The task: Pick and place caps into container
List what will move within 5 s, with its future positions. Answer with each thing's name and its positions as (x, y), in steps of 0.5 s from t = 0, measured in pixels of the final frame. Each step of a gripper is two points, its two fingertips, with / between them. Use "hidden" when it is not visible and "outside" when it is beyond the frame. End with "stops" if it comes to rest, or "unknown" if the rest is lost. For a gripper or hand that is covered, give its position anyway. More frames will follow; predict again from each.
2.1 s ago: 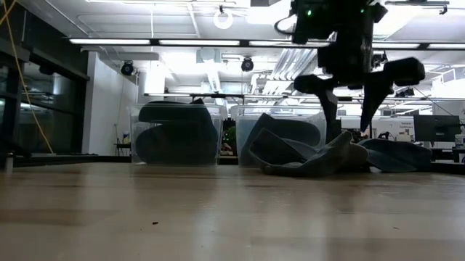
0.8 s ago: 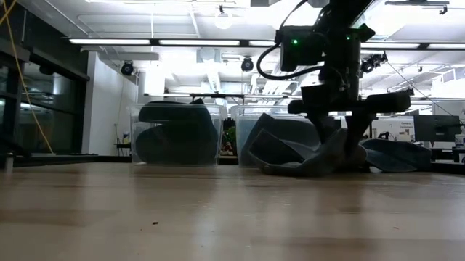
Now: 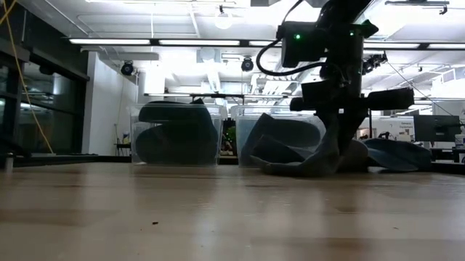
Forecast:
gray cap: (311, 152) (318, 137) (308, 97) (290, 49) (288, 25) (296, 1) (296, 1) (287, 14) (282, 28) (268, 59) (268, 90)
robot's left gripper: outside outside outside outside (160, 0)/outside (154, 9)/(155, 4) stops
robot's right gripper: (340, 155)/(339, 155) (338, 126)/(336, 126) (331, 86)/(330, 86) (308, 34)/(308, 34) (300, 5)/(300, 6) outside outside (292, 11)/(293, 10) (287, 20)/(287, 20) (273, 54)/(273, 54) (271, 88)/(271, 88)

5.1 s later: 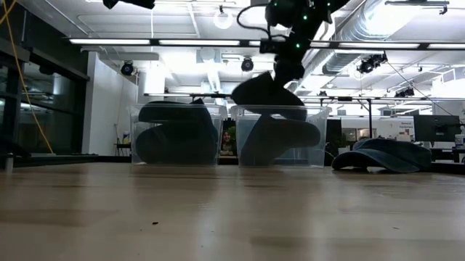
gray cap: (269, 96) (272, 105) (276, 114) (279, 119) stops
robot's right gripper: (273, 93)/(273, 93) (280, 101)/(280, 101) (281, 104)/(281, 104) (281, 116)/(281, 116) (284, 117)/(283, 116) (286, 94)/(285, 93) (281, 77)/(281, 77) (279, 84)/(279, 84) (329, 81)/(329, 81) (359, 94)/(359, 94) (375, 134)/(375, 134)

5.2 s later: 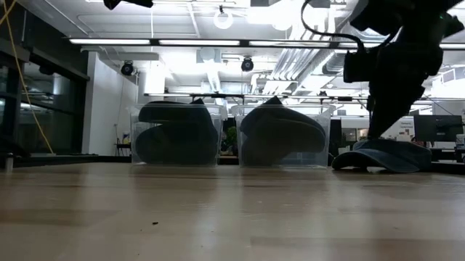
robot's left gripper: (154, 6)/(154, 1) (151, 7)/(151, 2) (148, 8)/(148, 2) (148, 7)/(147, 2) (148, 7)/(147, 2) (148, 7)/(146, 1) stops
robot's right gripper: (369, 139)/(369, 139) (368, 141)/(368, 144) (346, 100)/(349, 124) (348, 116)/(352, 135) (355, 109)/(359, 120) (369, 117)/(371, 116) (364, 142)/(370, 134) (345, 141)/(361, 128) (353, 152)/(364, 135) (361, 163)/(369, 143) (388, 171)/(393, 148)

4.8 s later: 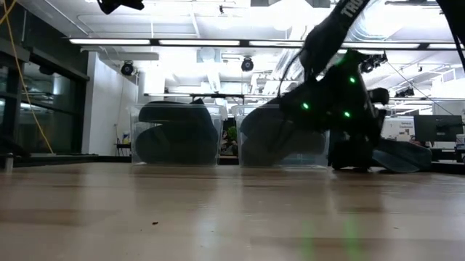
blue denim cap: (384, 156) (382, 156) (381, 157) (381, 157) (379, 156) (378, 156) (376, 156) (382, 144) (371, 113) (346, 65) hidden
robot's left gripper: (144, 8)/(143, 2) (144, 8)/(143, 2) (144, 8)/(143, 2) (144, 7)/(144, 1) (144, 8)/(143, 2) (144, 8)/(143, 2) (144, 8)/(143, 2) (153, 0)/outside outside (184, 8)/(184, 3) outside
robot's right gripper: (369, 166)/(375, 144) (386, 170)/(390, 147) (377, 173)/(382, 151) (377, 174)/(384, 154) (360, 173)/(369, 154) (357, 168)/(366, 152) (369, 156)/(371, 152) (393, 136)/(393, 136) (408, 73)/(409, 73) (396, 29)/(396, 29) outside

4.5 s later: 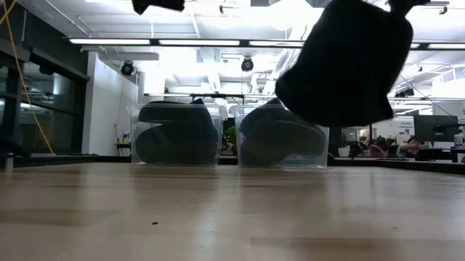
blue denim cap: (346, 65) hidden hidden hidden hidden hidden hidden (234, 0) (248, 0) (240, 2) (237, 8)
robot's left gripper: (184, 8)/(184, 3) outside outside outside outside outside outside outside outside outside outside
robot's right gripper: (396, 29)/(396, 29) outside outside outside outside outside outside outside outside outside outside

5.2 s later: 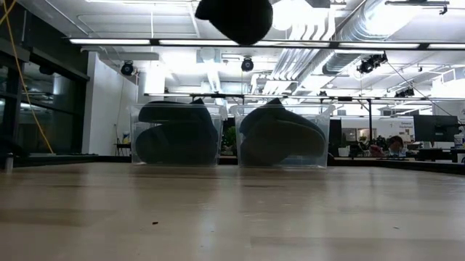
blue denim cap: (238, 11) (240, 9) (241, 9) (232, 10) (228, 9) (233, 11) (237, 13) (244, 8) (253, 0) hidden hidden

